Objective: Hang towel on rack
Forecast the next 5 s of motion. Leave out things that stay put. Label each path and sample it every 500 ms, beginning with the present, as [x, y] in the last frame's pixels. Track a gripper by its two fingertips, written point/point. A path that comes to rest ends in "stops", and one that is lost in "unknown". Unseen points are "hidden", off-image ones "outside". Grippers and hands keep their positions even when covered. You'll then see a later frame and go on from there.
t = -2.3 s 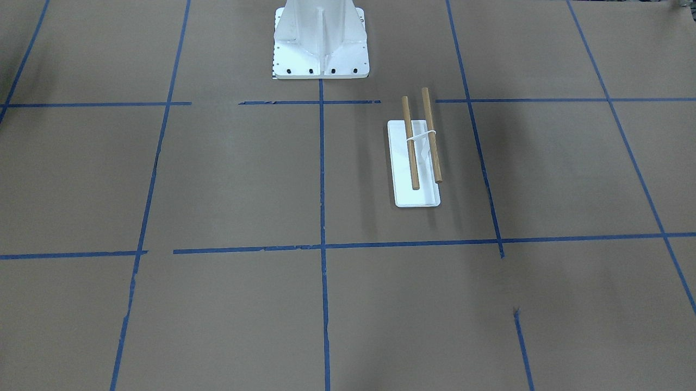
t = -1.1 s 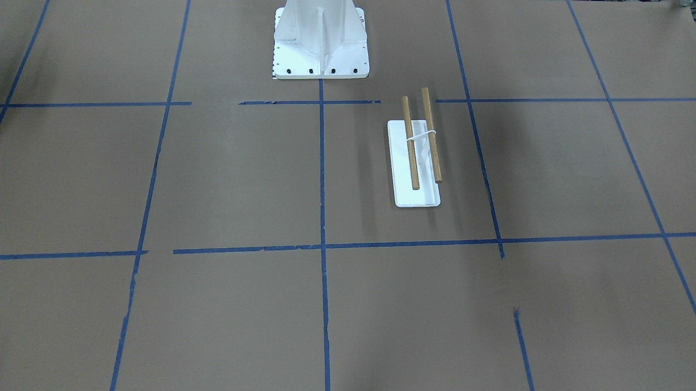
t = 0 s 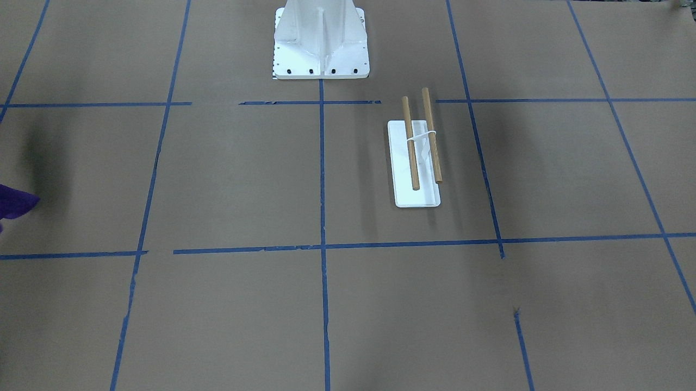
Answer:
purple towel: [9, 202] [101, 188] [193, 173] [276, 160] [304, 155] [328, 150] [330, 150] [332, 151] [331, 148] [331, 146] [334, 143]
robot's left gripper: outside outside [668, 191]/[633, 181] [521, 178]/[497, 173] [423, 146]/[401, 148] [373, 123]/[351, 130] [347, 104]/[325, 111] [340, 101]/[320, 107] [328, 105]/[327, 105] stops
robot's right gripper: outside outside [175, 104]/[174, 104] [280, 99]/[279, 99] [319, 91]/[318, 91] [331, 85]/[330, 85] [336, 82]/[336, 82] [337, 82]/[336, 82] [338, 81]/[337, 81] [341, 80]/[332, 83] [332, 64]/[315, 71]

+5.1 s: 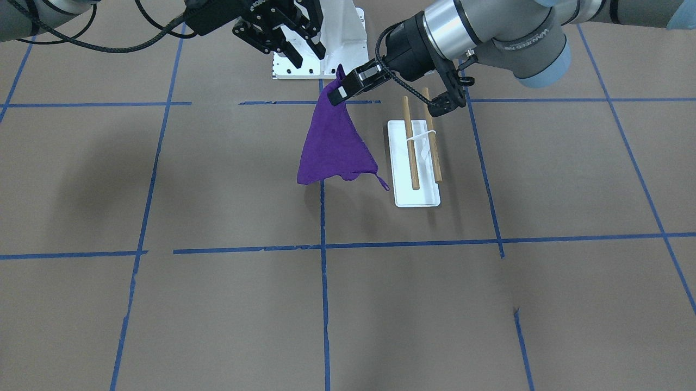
purple towel: [335, 142] [341, 139] [371, 136] [403, 133] [424, 133] [422, 136] [420, 139] stops
robot's left gripper: [332, 100]/[331, 101] [342, 95]/[341, 95] [379, 76]/[378, 76] [433, 85]/[432, 84] [483, 100]/[482, 99] [496, 114]/[496, 114] [506, 132]/[503, 132] [528, 143]/[504, 140] [548, 149]/[518, 140] [631, 158]/[594, 145] outside/[689, 137]
robot's right gripper: [321, 57]/[301, 65] [269, 45]/[238, 57] [203, 75]/[164, 85] [188, 81]/[147, 91] [185, 82]/[144, 92] [180, 84]/[139, 93] [170, 84]/[130, 93] [153, 91]/[113, 98] [64, 119]/[19, 124] outside outside

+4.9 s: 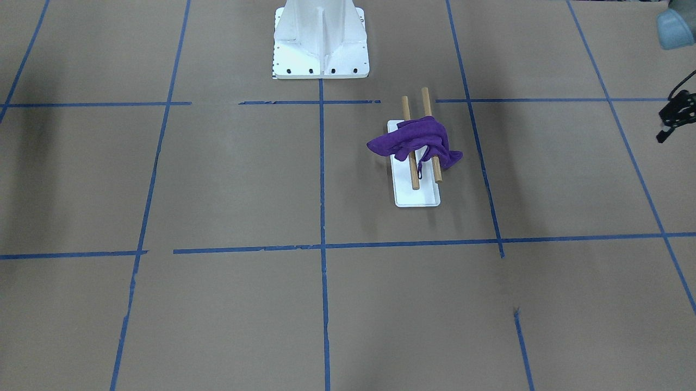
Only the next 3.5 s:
robot's left gripper: outside/[662, 142] outside outside outside outside/[691, 114] outside/[683, 116] stops

